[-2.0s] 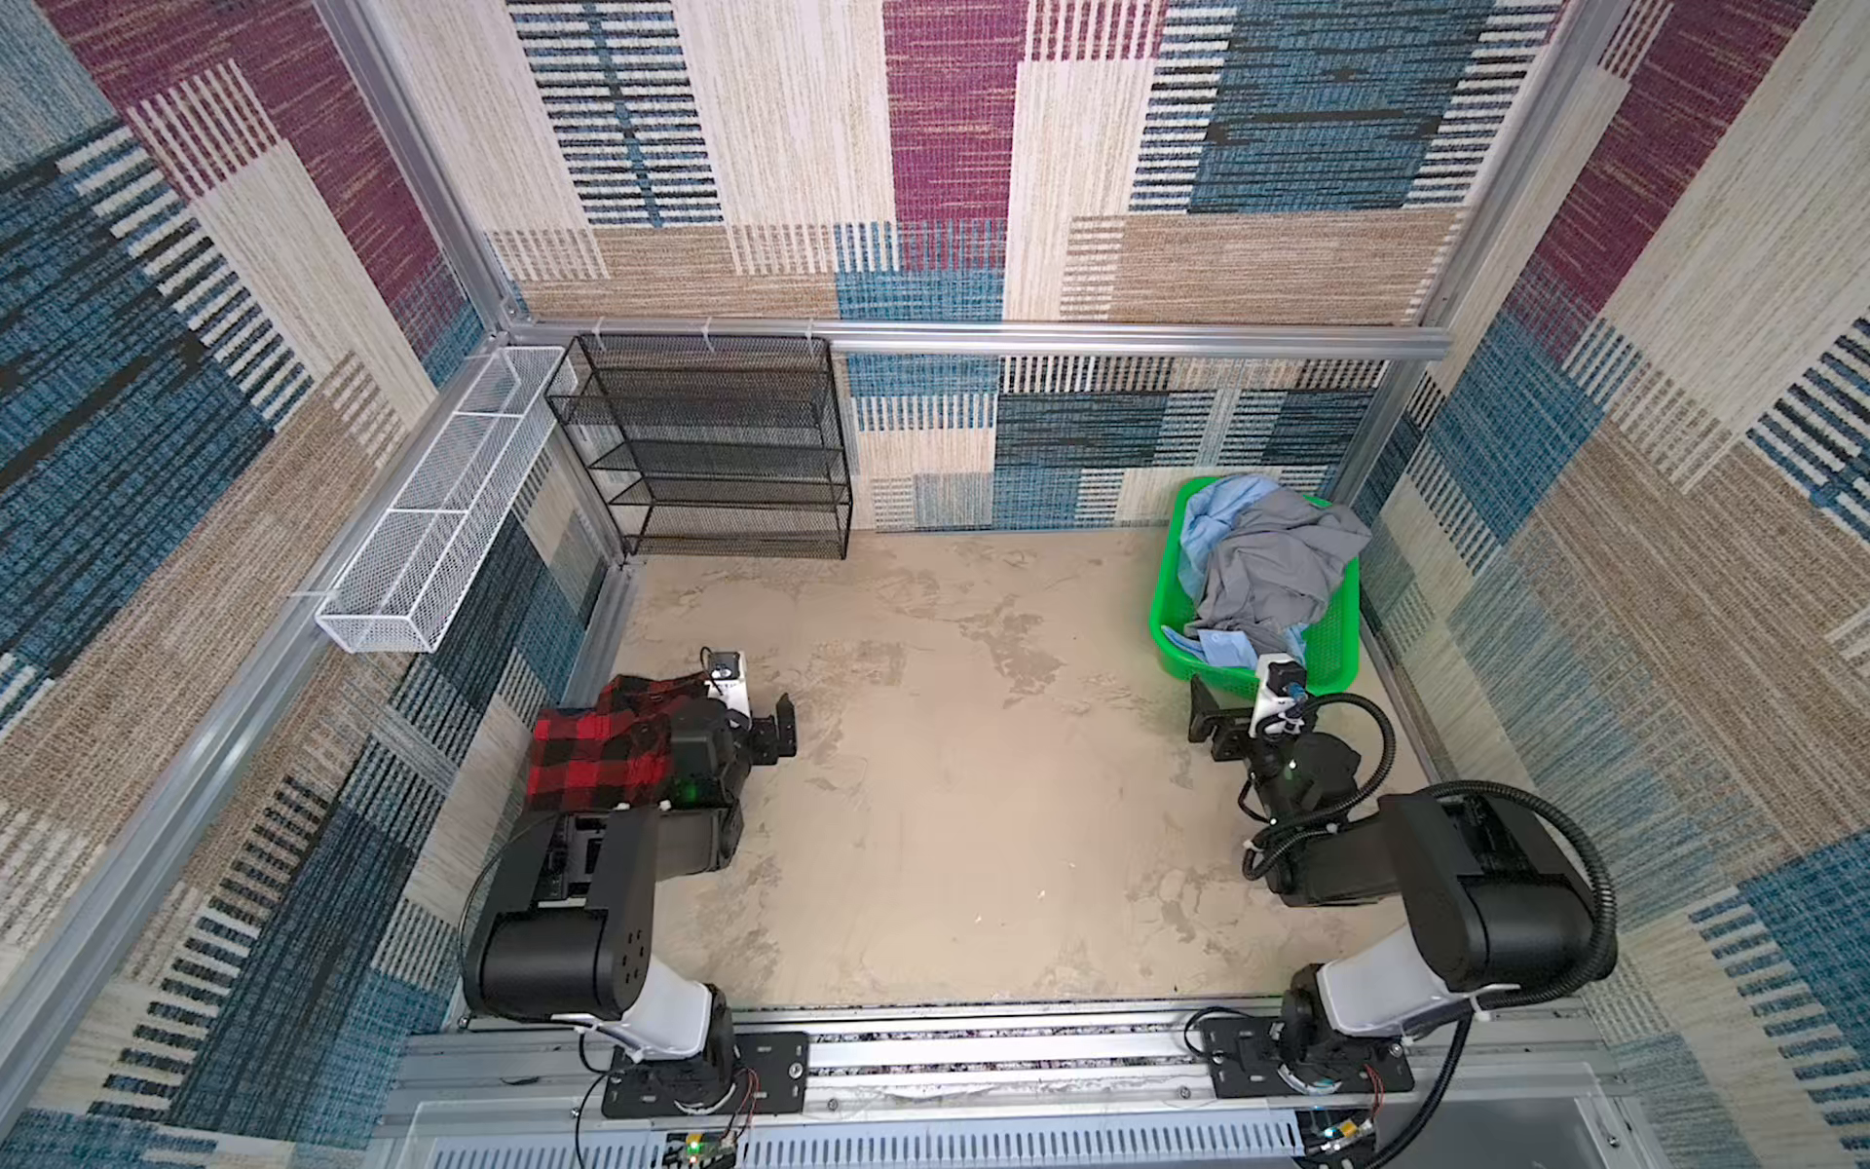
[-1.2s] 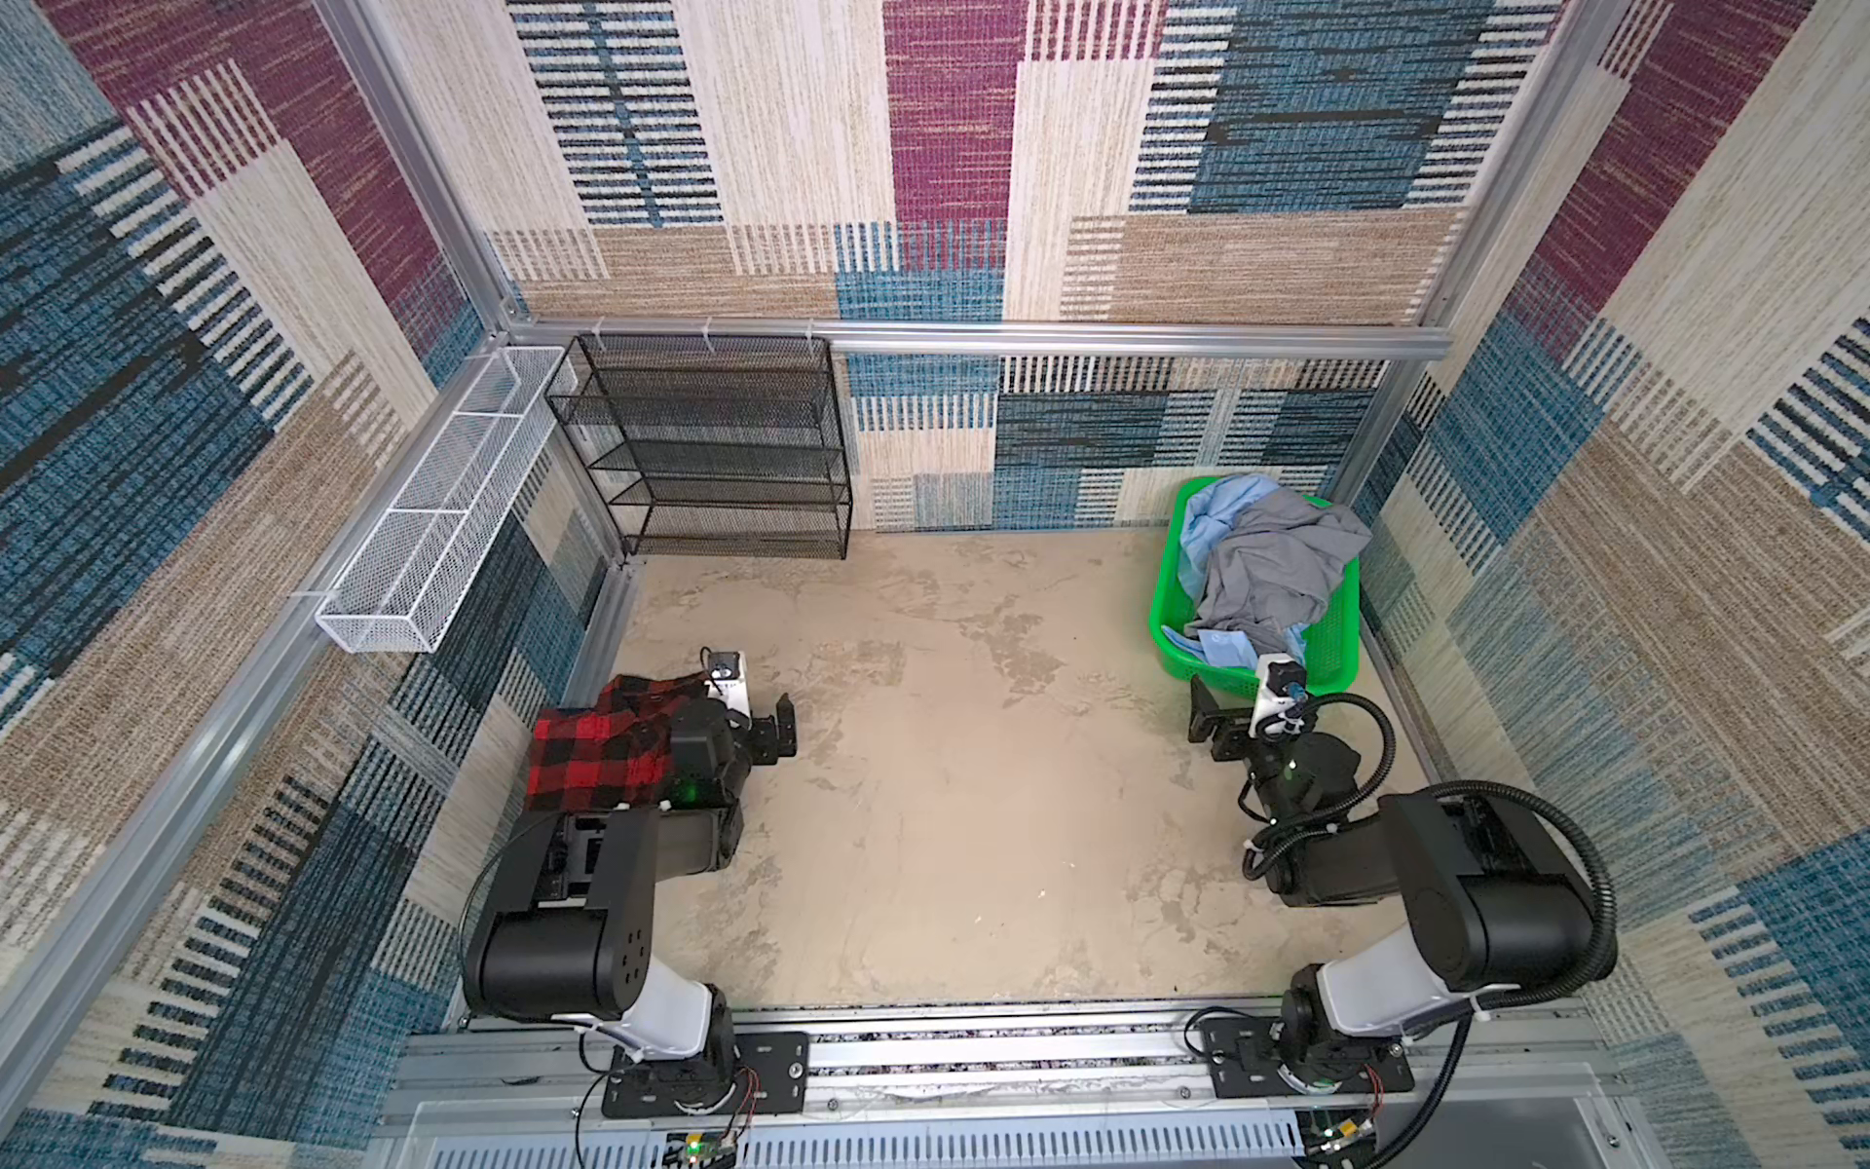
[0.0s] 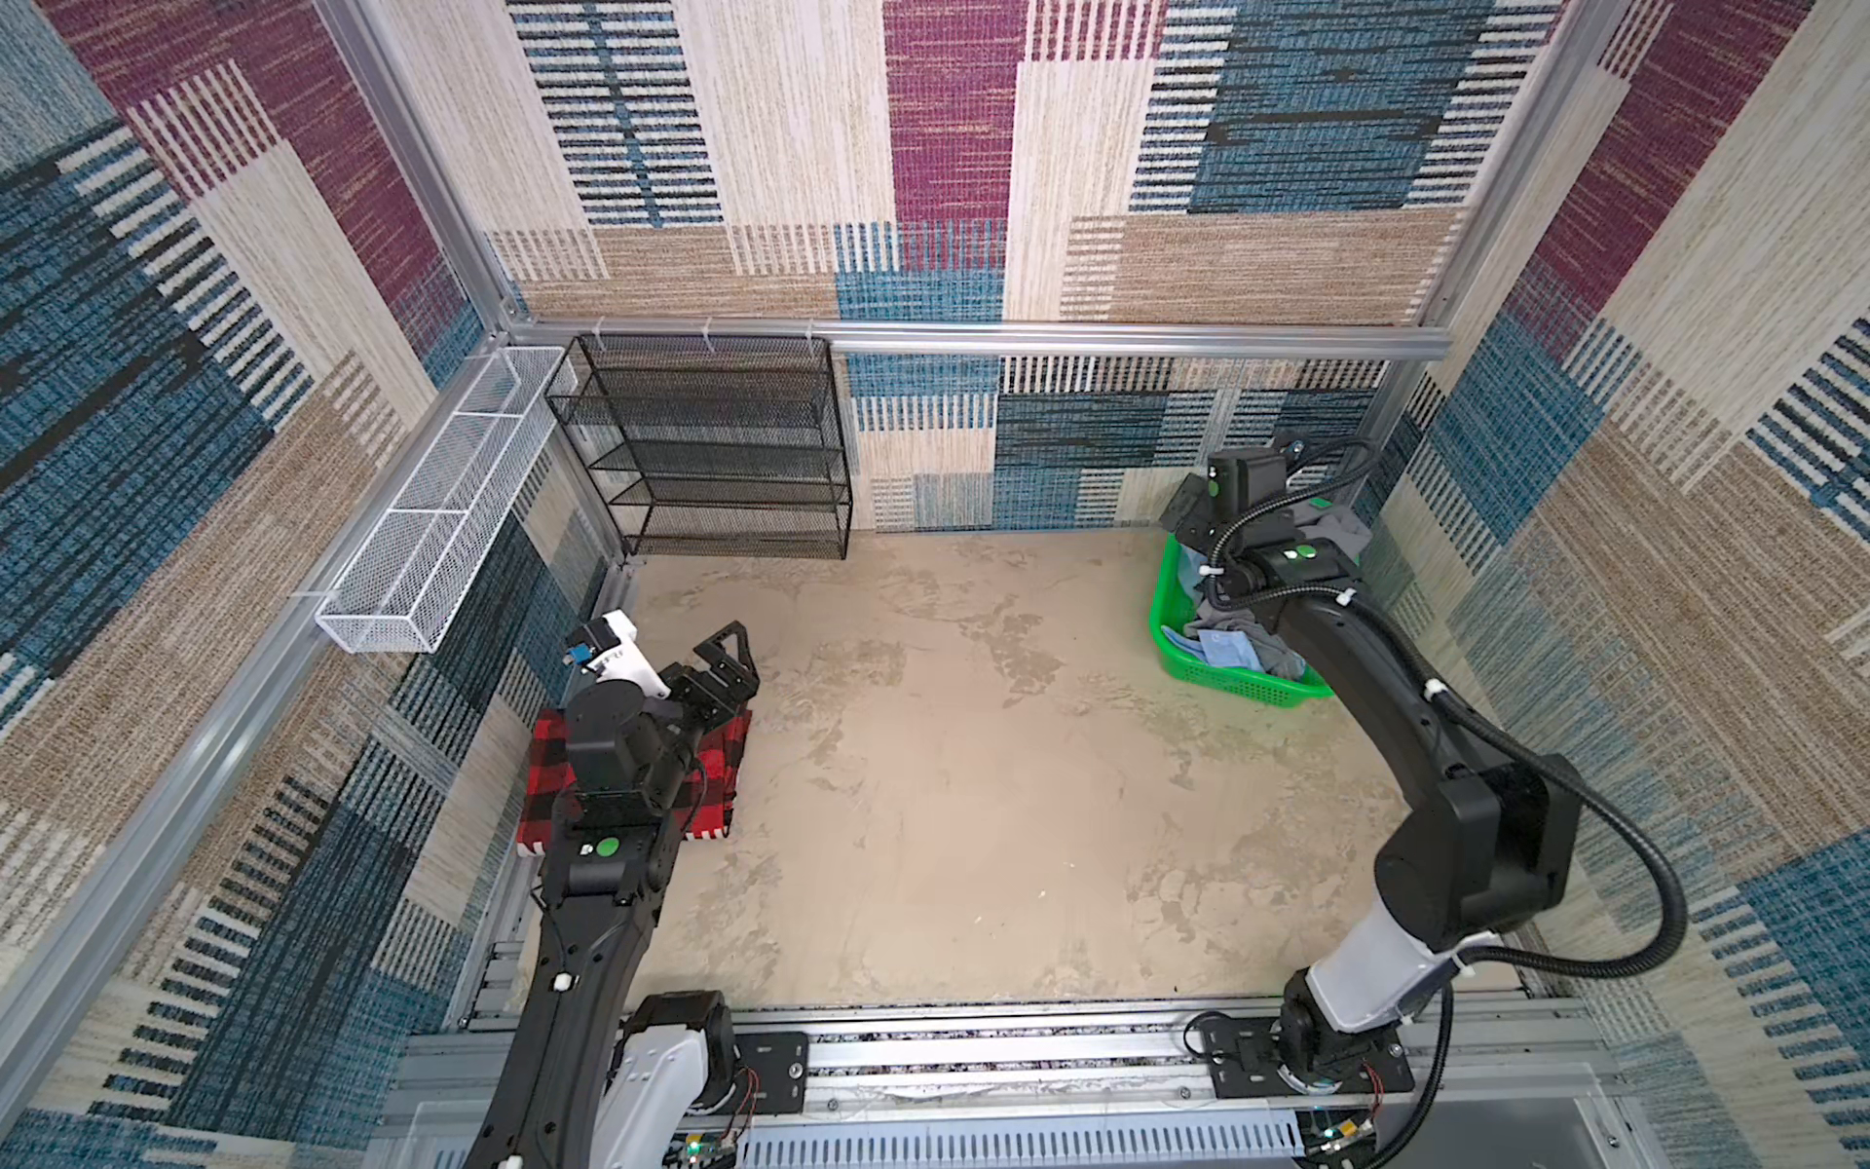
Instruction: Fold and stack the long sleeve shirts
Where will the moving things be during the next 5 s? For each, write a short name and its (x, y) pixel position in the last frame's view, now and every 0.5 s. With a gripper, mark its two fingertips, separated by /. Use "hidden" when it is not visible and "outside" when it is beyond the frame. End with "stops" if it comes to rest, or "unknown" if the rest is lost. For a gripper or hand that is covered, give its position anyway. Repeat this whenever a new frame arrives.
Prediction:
gray long sleeve shirt: (1277, 579) (1277, 582) (1277, 582) (1261, 562) (1202, 521) (1010, 580) (937, 697) (925, 718) (935, 705) (959, 691) (997, 736)
robot's left gripper: (681, 664)/(739, 625) (715, 721)/(782, 684) (721, 727)/(783, 689) (734, 727)/(792, 690) (745, 720)/(802, 685) (753, 703)/(808, 694) (743, 732)/(800, 705) (717, 769)/(781, 731) (729, 766)/(789, 733) (780, 750)/(836, 741) (807, 762)/(854, 744)
robot's right gripper: (1192, 492)/(1263, 530) (1223, 563)/(1277, 594) (1242, 572)/(1244, 573) (1235, 538)/(1237, 539) (1233, 403)/(1235, 404) (1023, 458)/(1033, 463) (991, 719)/(1031, 725) (915, 777)/(929, 773) (890, 689)/(893, 688) (1008, 542)/(1010, 542) (1110, 617)/(1131, 623)

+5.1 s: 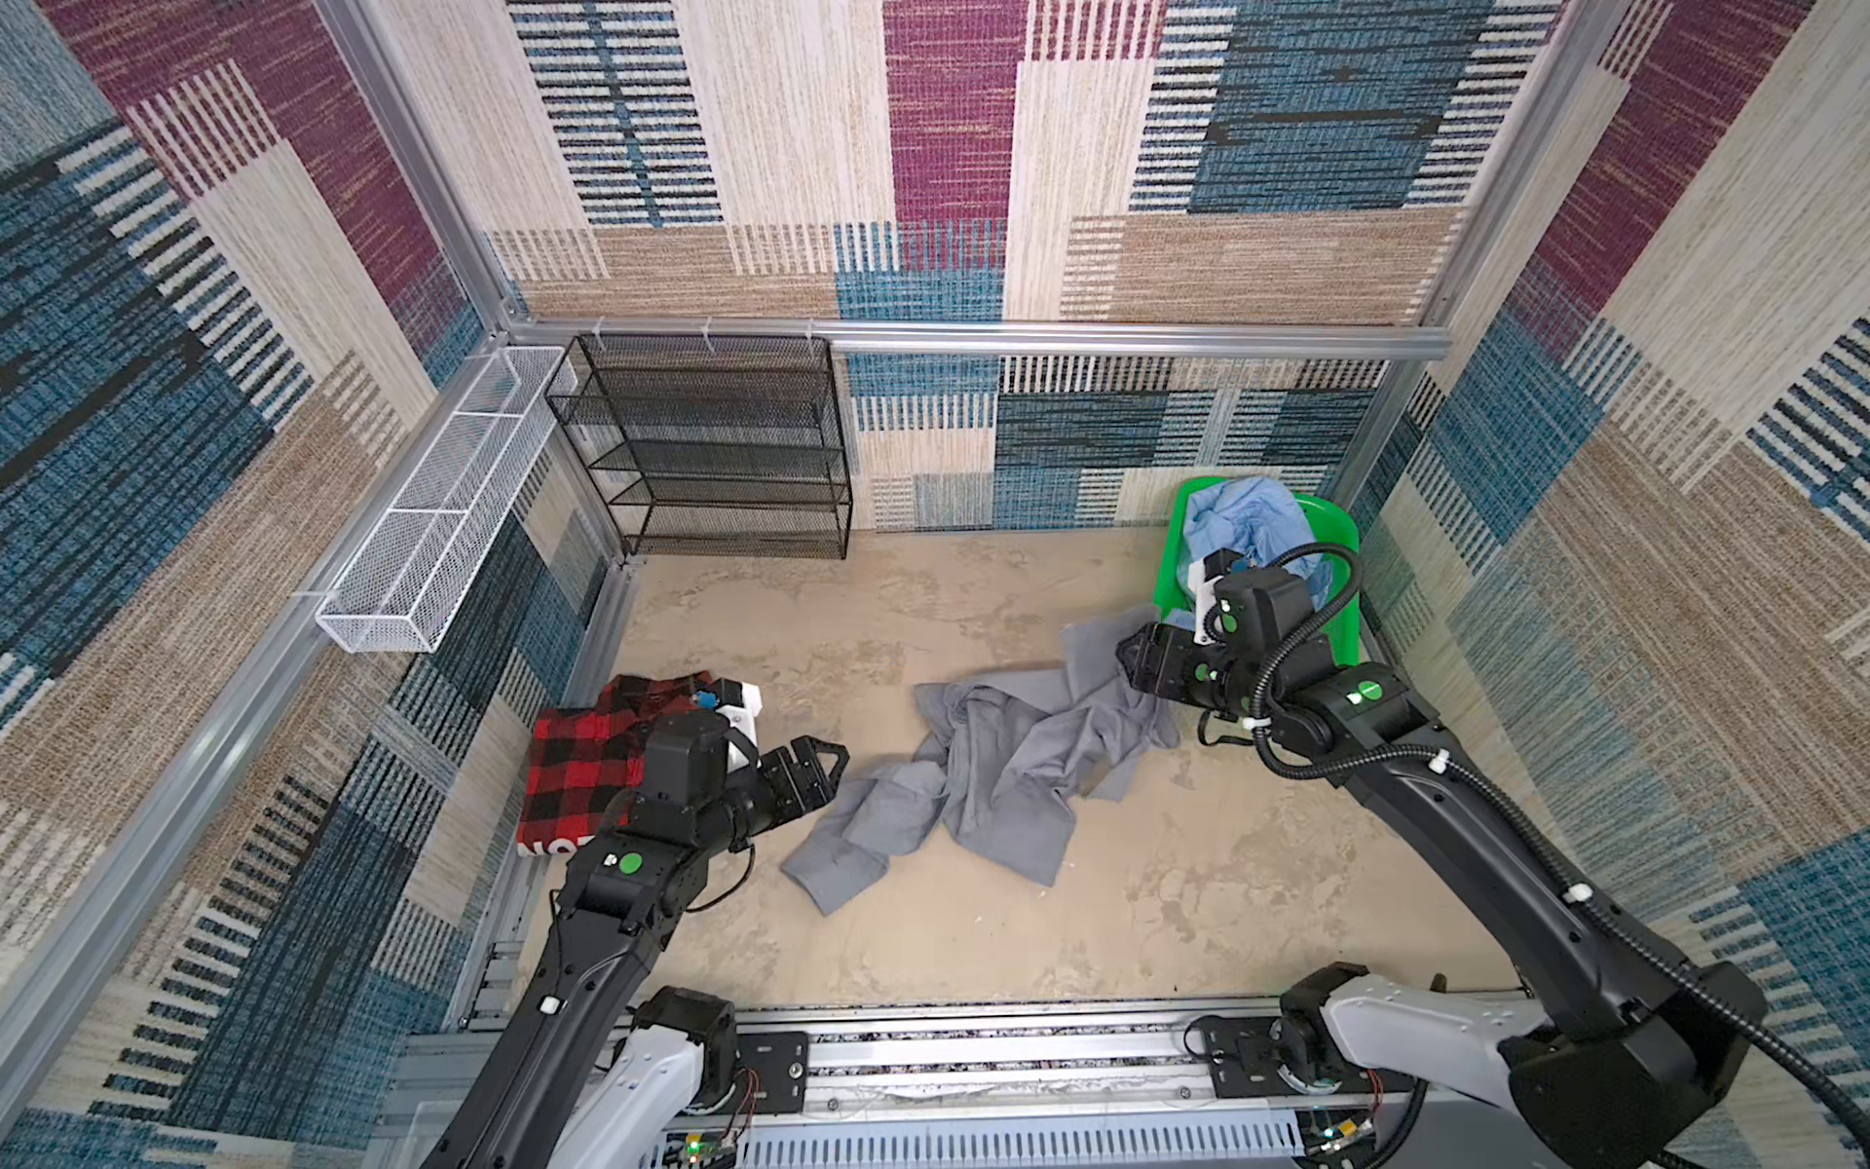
gray long sleeve shirt: (1008, 754) (1017, 762) (1027, 770) (1031, 774) (1031, 774) (1031, 774) (1031, 774) (1031, 774) (1028, 746) (1062, 689) (1099, 655)
robot's left gripper: (796, 774)/(845, 752) (653, 776)/(732, 740) (608, 805)/(691, 762) (612, 805)/(694, 763) (626, 800)/(707, 762) (628, 796)/(711, 758) (572, 825)/(660, 769) (571, 825)/(659, 770) (607, 808)/(685, 768) (740, 768)/(805, 760) (876, 797)/(933, 814)
robot's right gripper: (1119, 647)/(1169, 660) (940, 743)/(996, 710) (846, 812)/(880, 758) (876, 776)/(877, 775) (883, 696)/(885, 694) (871, 786)/(915, 735) (794, 906)/(839, 844) (816, 886)/(822, 878) (794, 654)/(796, 652) (1100, 386)/(1102, 386) (1283, 349)/(1285, 349)

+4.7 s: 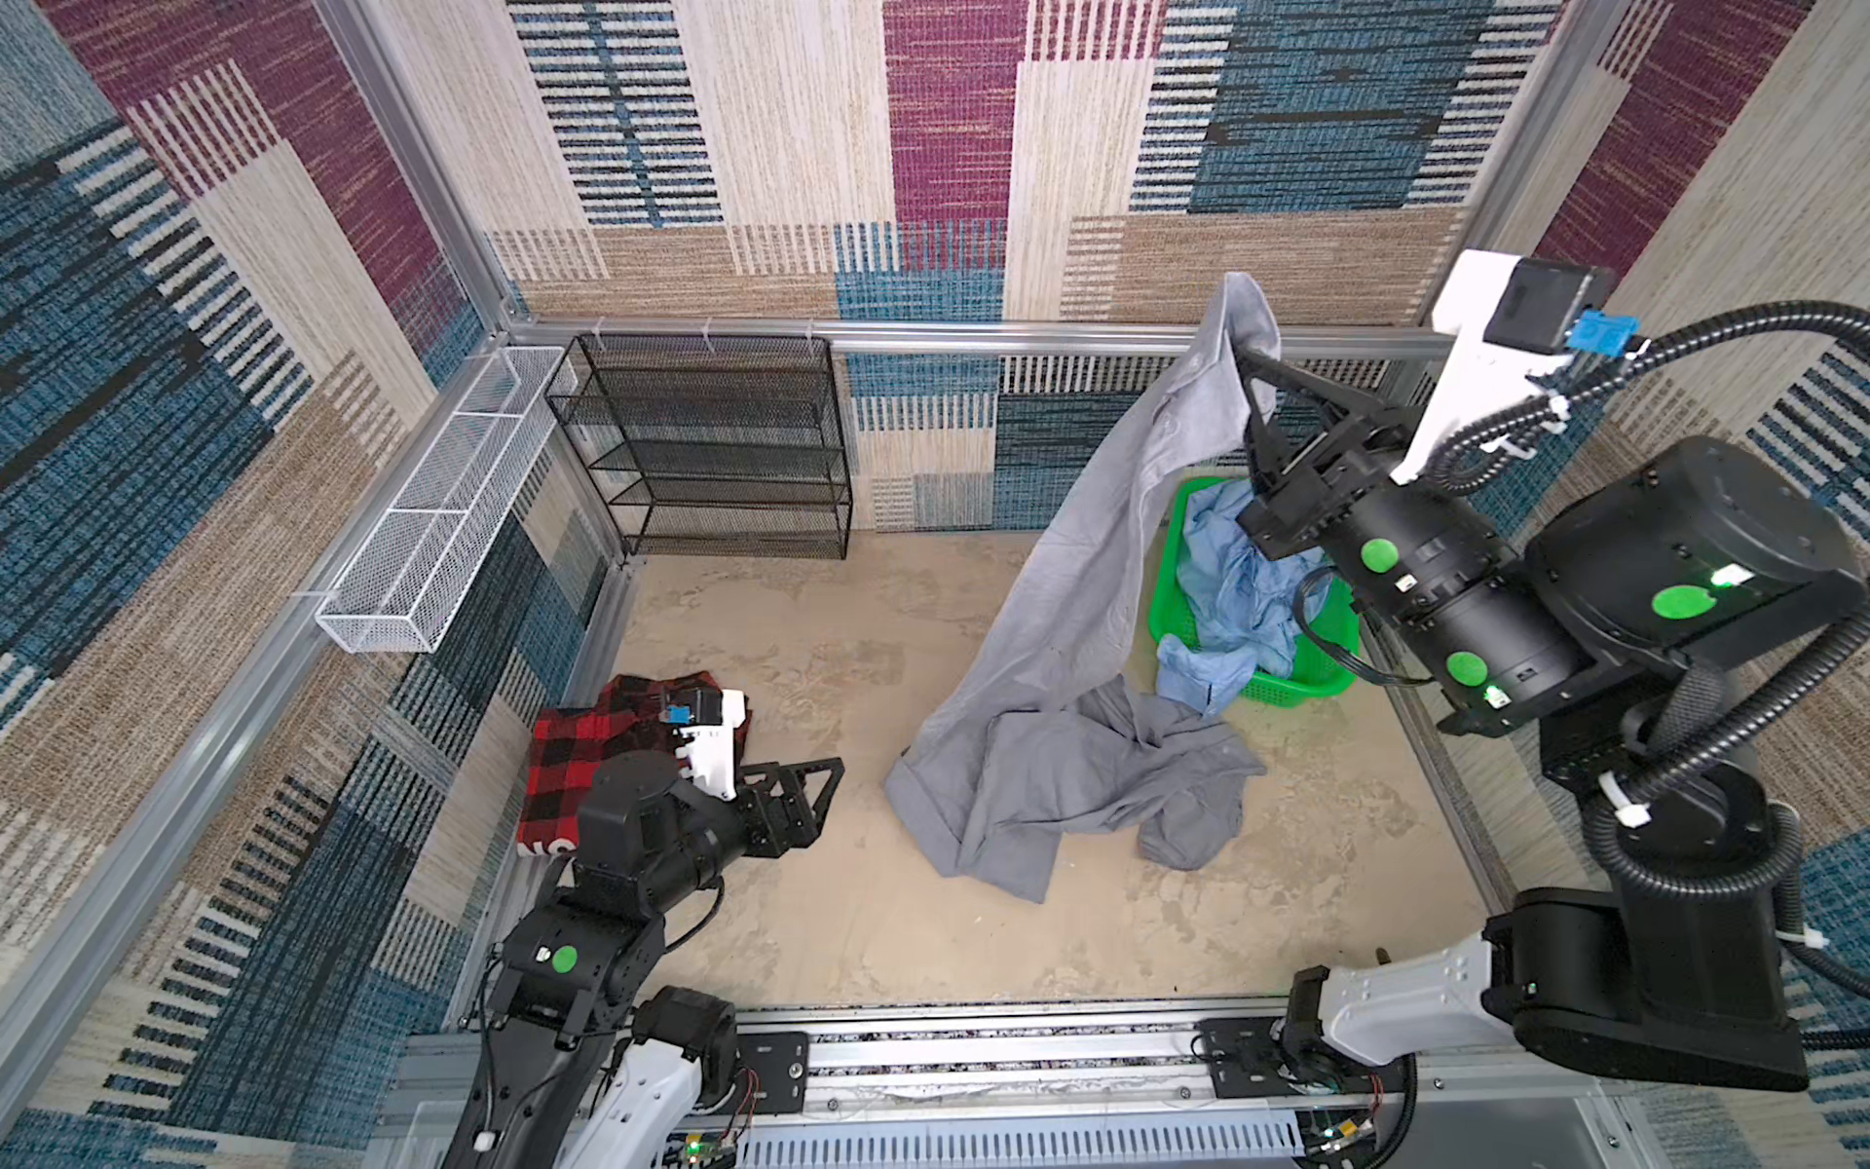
gray long sleeve shirt: (1087, 663) (1107, 649) (1121, 637) (1134, 625) (1128, 631) (1140, 652) (1093, 728) (1034, 797) (976, 866) stops
robot's left gripper: (780, 766)/(840, 763) (905, 813)/(969, 846) (856, 812)/(928, 834) (871, 832)/(920, 849) (884, 828)/(922, 839) (921, 826)/(939, 831) (910, 746)/(913, 746) (900, 737)/(904, 739) (929, 774)/(931, 780) (944, 758)/(945, 765) (983, 759)/(984, 766)
robot's right gripper: (1229, 361)/(1231, 361) (1304, 348)/(1306, 348) (1328, 360)/(1330, 360) (1316, 383)/(1317, 382) (1285, 420)/(1285, 418) (1307, 448)/(1308, 446) (1229, 512)/(1246, 503) (1041, 610)/(1107, 538) (948, 740)/(982, 644) (1048, 816)/(1054, 679) (919, 814)/(920, 743)

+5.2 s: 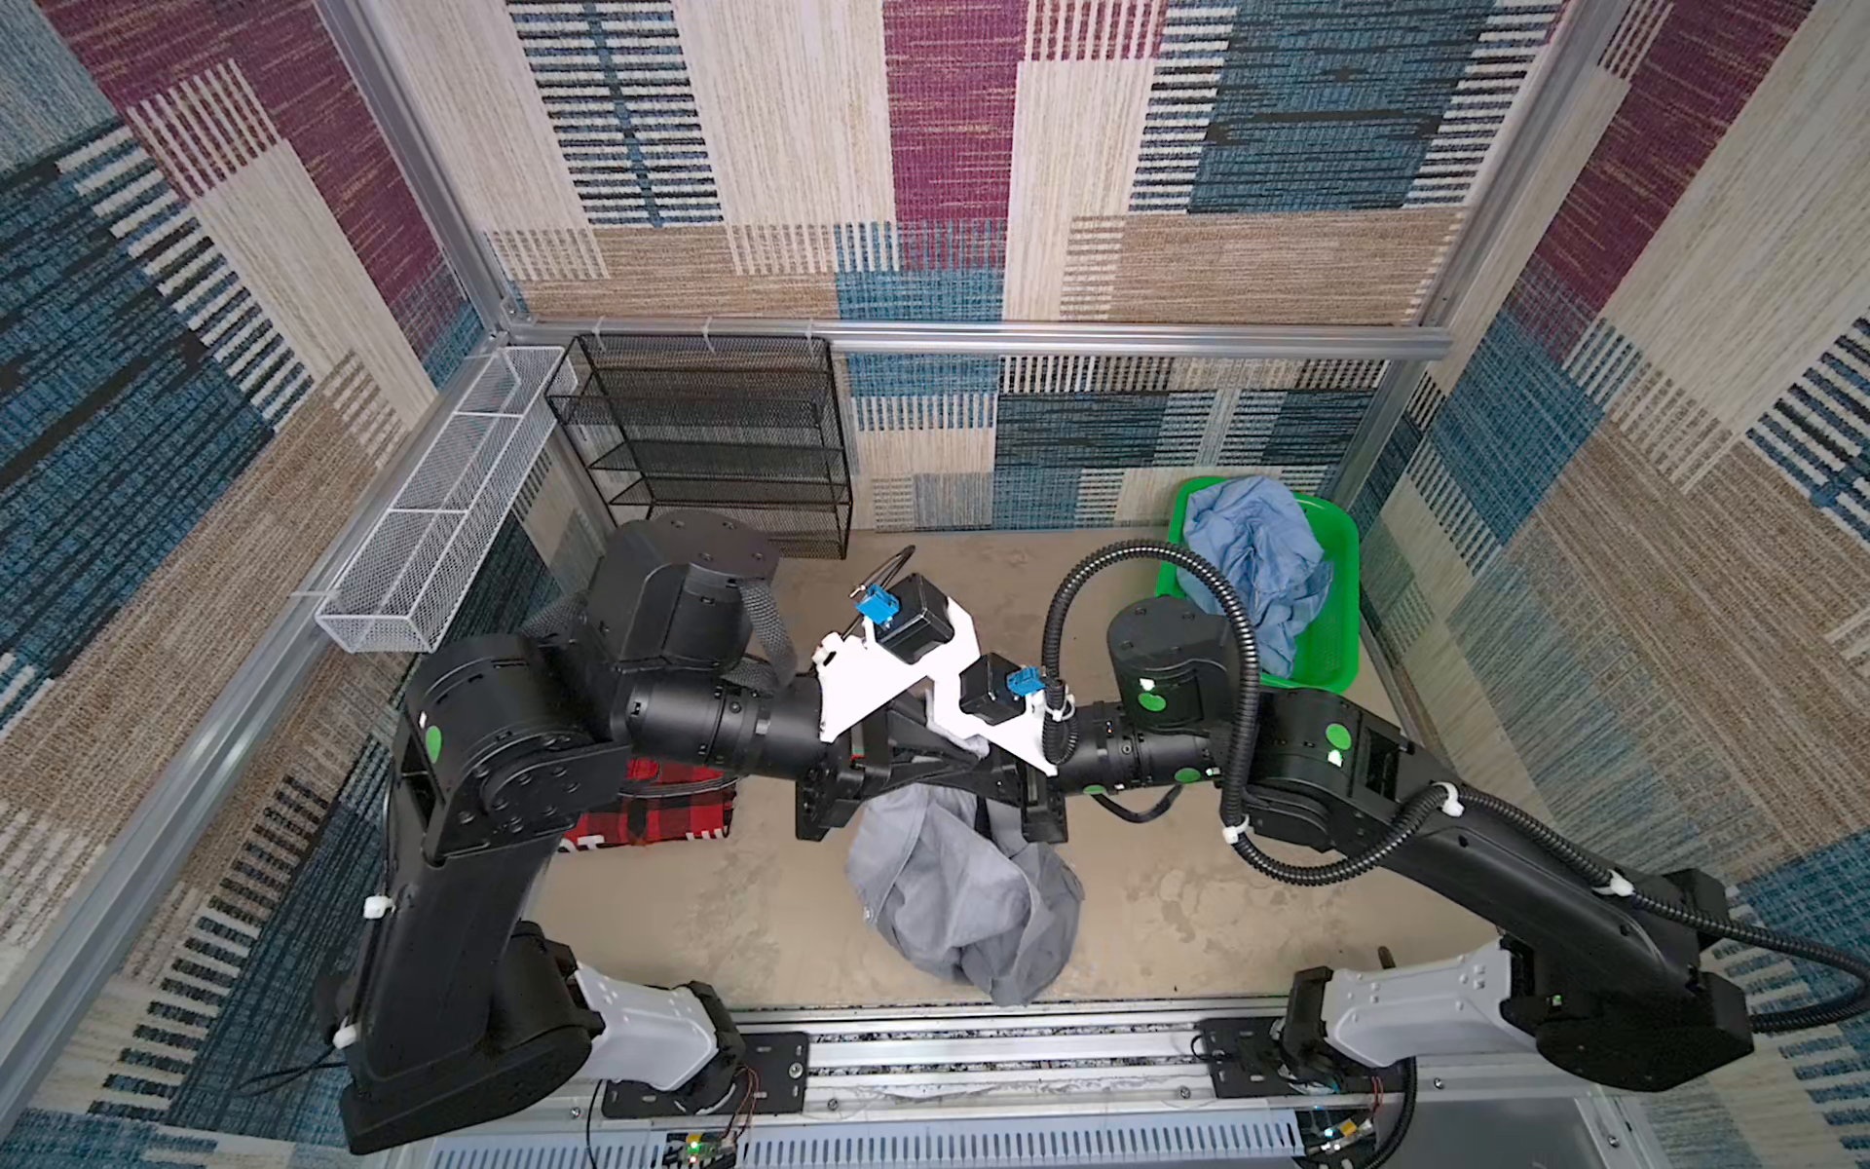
gray long sleeve shirt: (964, 868) (973, 716) (1140, 584) (1134, 587) (1083, 592) (1078, 603) (1041, 628) (872, 674) (898, 716) (988, 804) (999, 853)
robot's left gripper: (973, 757)/(974, 764) (892, 687)/(929, 818) (916, 751)/(976, 823) (971, 746)/(1028, 806) (971, 721)/(1021, 769) (933, 719)/(989, 767) (872, 690)/(877, 692) (623, 497)/(629, 497) (876, 308)/(882, 312) (1040, 456)/(1043, 459) (1045, 550)/(1051, 557)
robot's right gripper: (913, 775)/(913, 772) (982, 576)/(985, 574) (1168, 445)/(1171, 446) (1150, 418)/(1151, 420) (1124, 428)/(1125, 429) (1097, 439)/(1098, 440) (1109, 445)/(1111, 446) (1006, 583)/(1007, 584) (986, 581)/(987, 582) (1081, 762)/(1082, 763) (1140, 813)/(1141, 815)

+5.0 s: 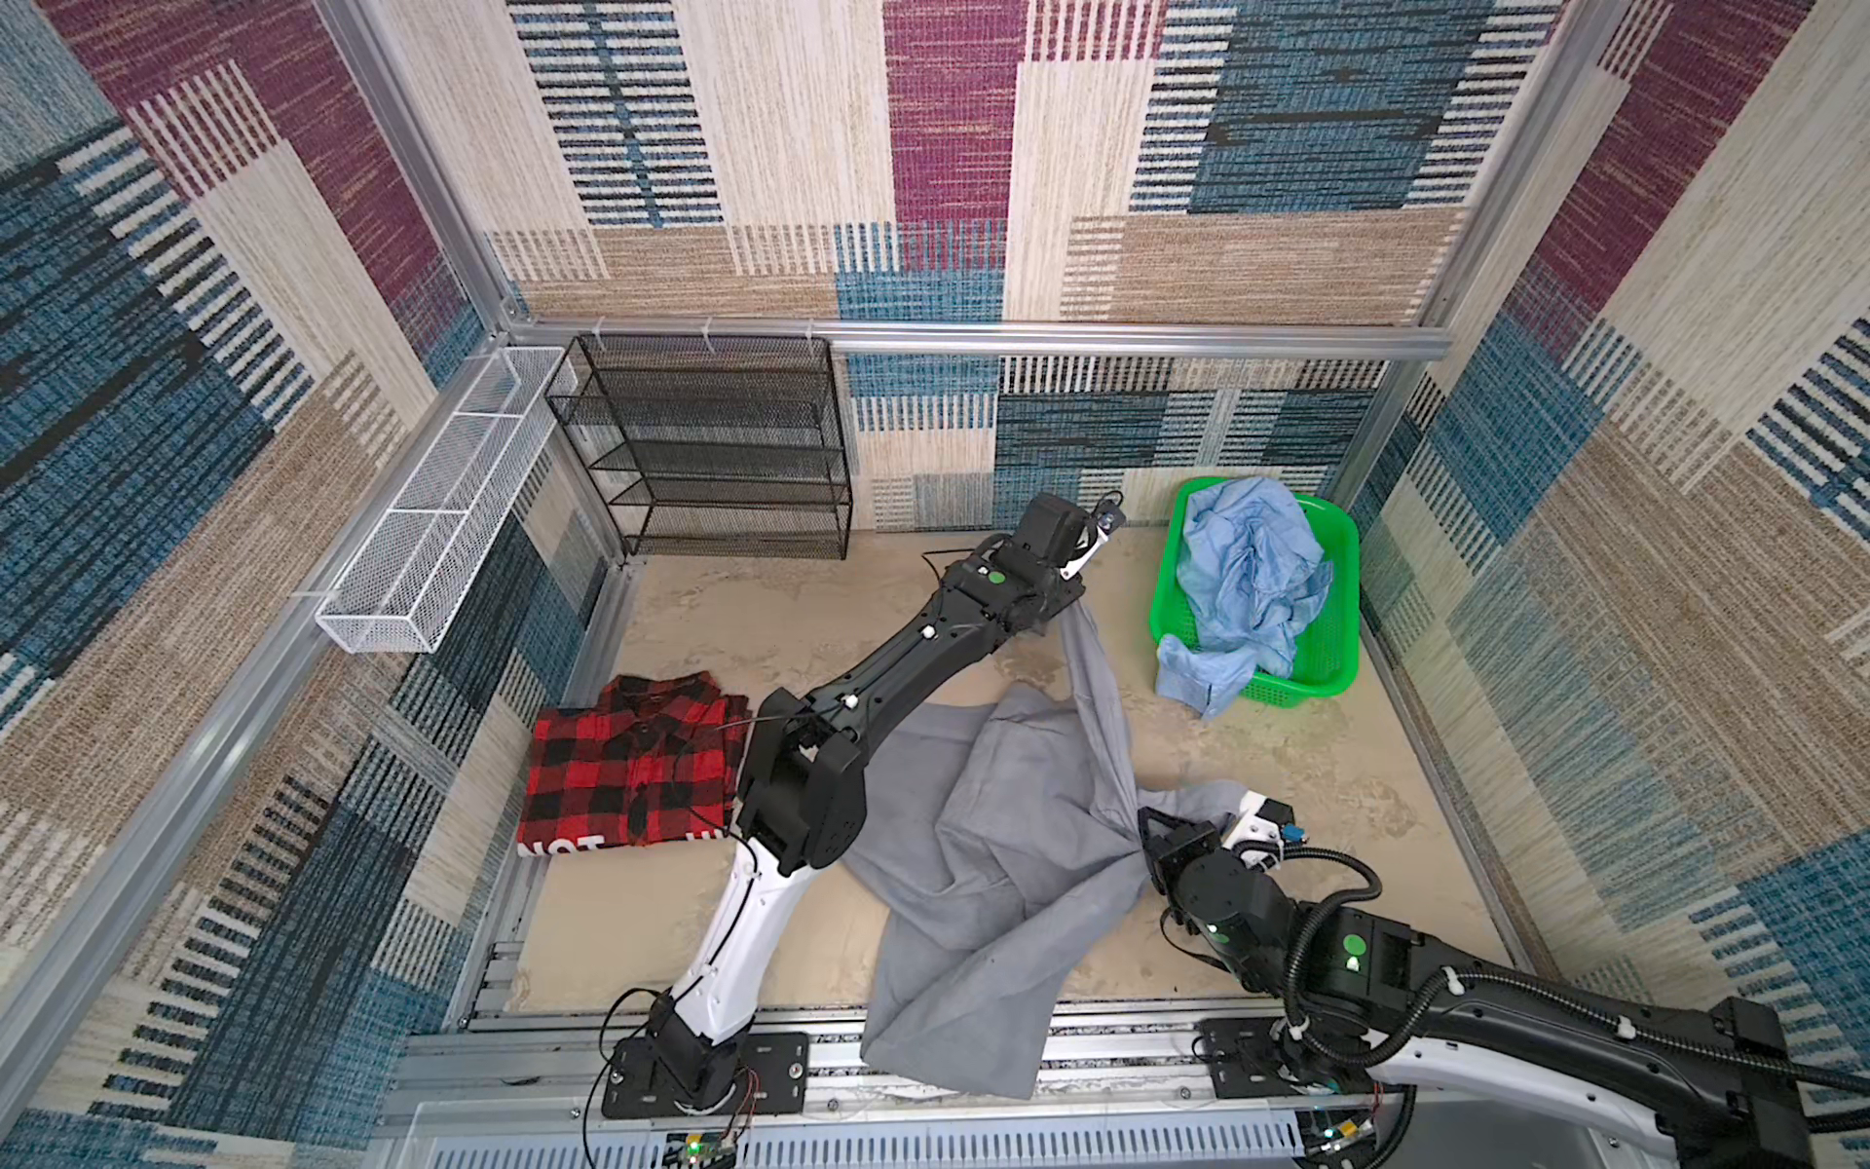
gray long sleeve shirt: (999, 853) (1008, 845) (1008, 845) (1005, 842) (990, 826) (950, 799) (960, 757) (980, 750) stops
robot's left gripper: (1045, 550)/(1051, 557) (900, 550)/(975, 578) (841, 716)/(912, 714) (878, 726)/(924, 722) (868, 685)/(871, 685) (782, 600)/(785, 599) (781, 569)/(817, 555) (748, 664)/(823, 636) (723, 755)/(797, 729) (656, 775)/(737, 747) (605, 781)/(690, 746)
robot's right gripper: (1140, 813)/(1141, 815) (1155, 808)/(1170, 844) (1148, 805)/(1168, 838) (1142, 800)/(1163, 831) (1136, 805)/(1159, 835) (1117, 775)/(1148, 803) (1121, 670)/(1174, 711) (1136, 672)/(1195, 707) (1103, 713)/(1169, 726) (869, 867)/(919, 823) (837, 866)/(857, 839)

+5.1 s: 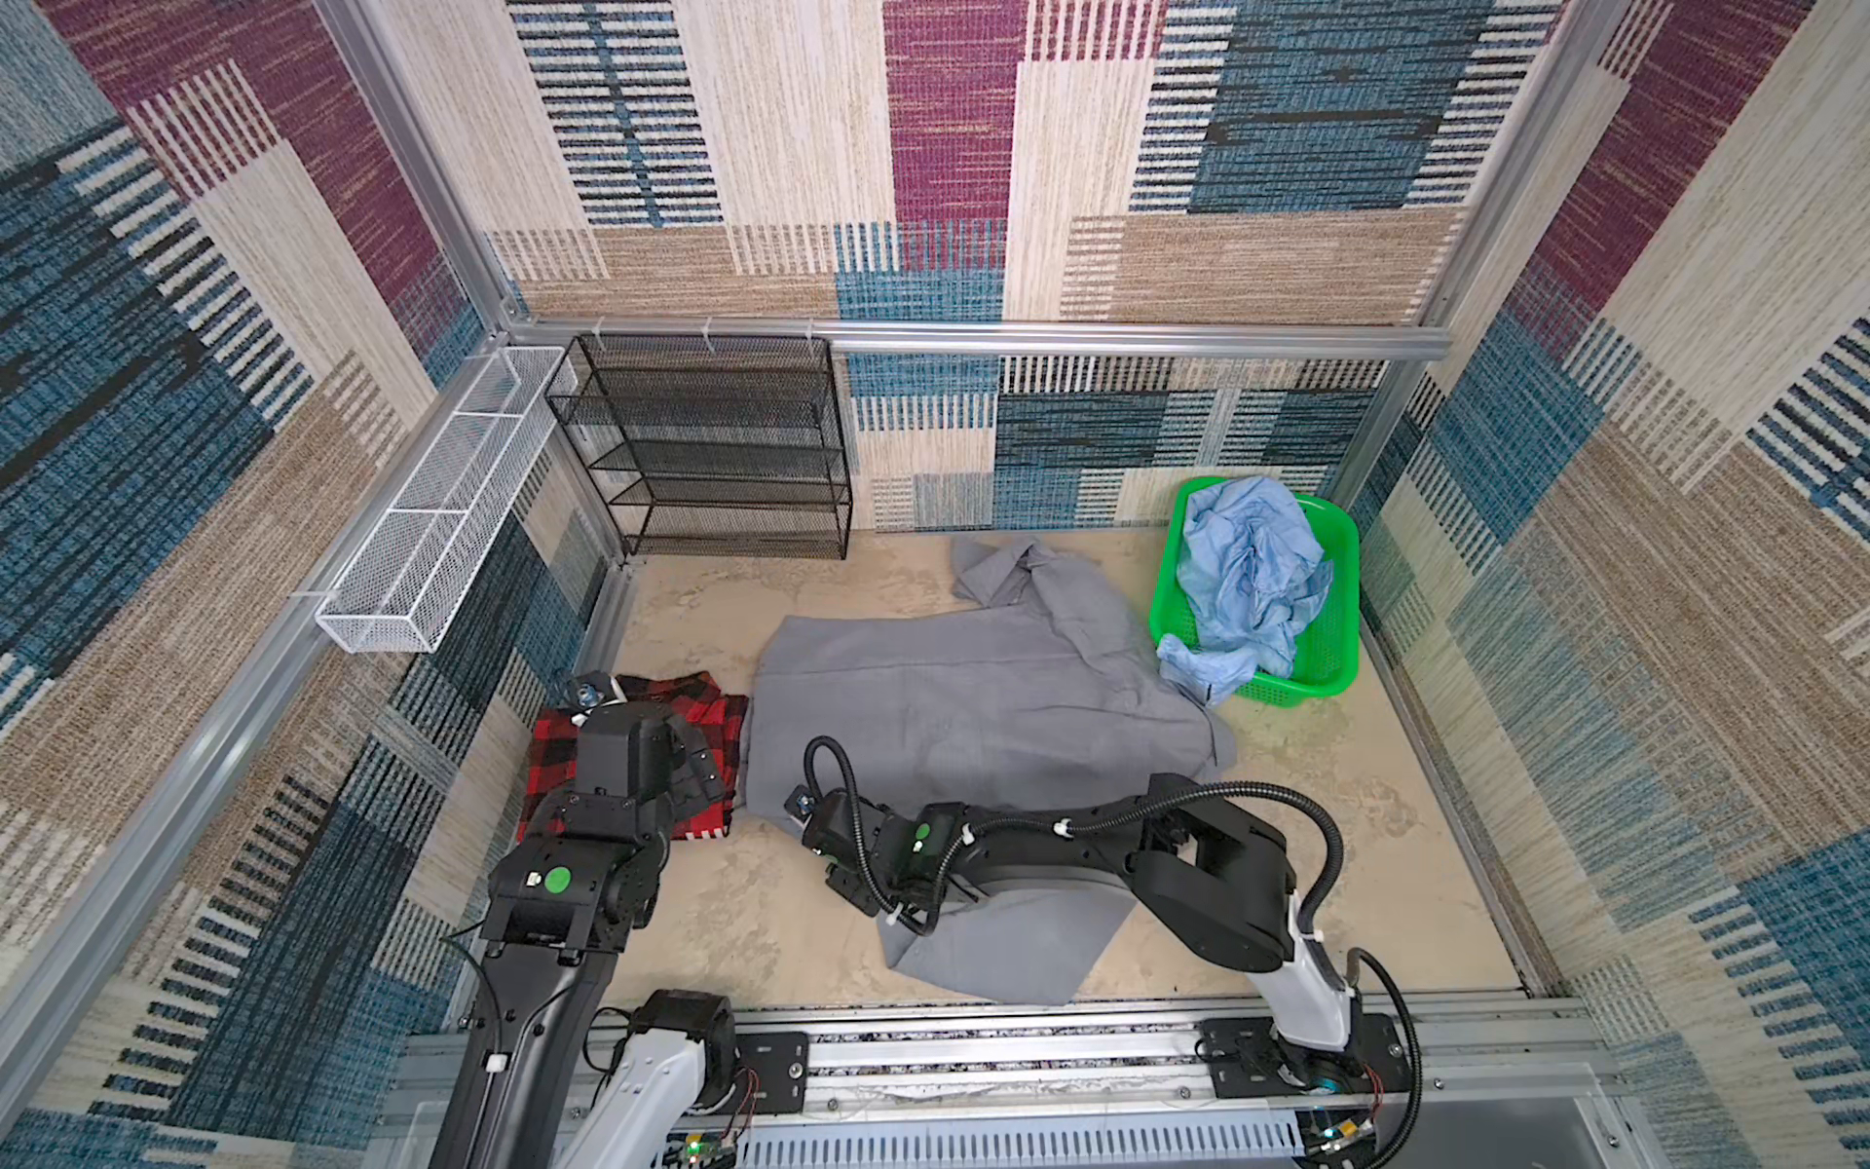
robot's left gripper: (604, 781)/(689, 746) (603, 780)/(685, 746) (648, 775)/(724, 749) (746, 800)/(816, 790) (788, 788)/(866, 769) (803, 759)/(882, 751) (807, 726)/(866, 726) (812, 694)/(816, 694) (750, 802)/(754, 801) (749, 817)/(753, 816) (741, 833)/(745, 832)
robot's right gripper: (843, 865)/(861, 840) (851, 814)/(853, 812) (868, 715)/(869, 715) (888, 681)/(889, 681) (898, 679)/(899, 679) (898, 678)/(898, 678) (899, 682)/(899, 682) (893, 693)/(893, 693) (875, 789)/(892, 783) (926, 979)/(953, 937) (915, 1045)/(932, 1012)

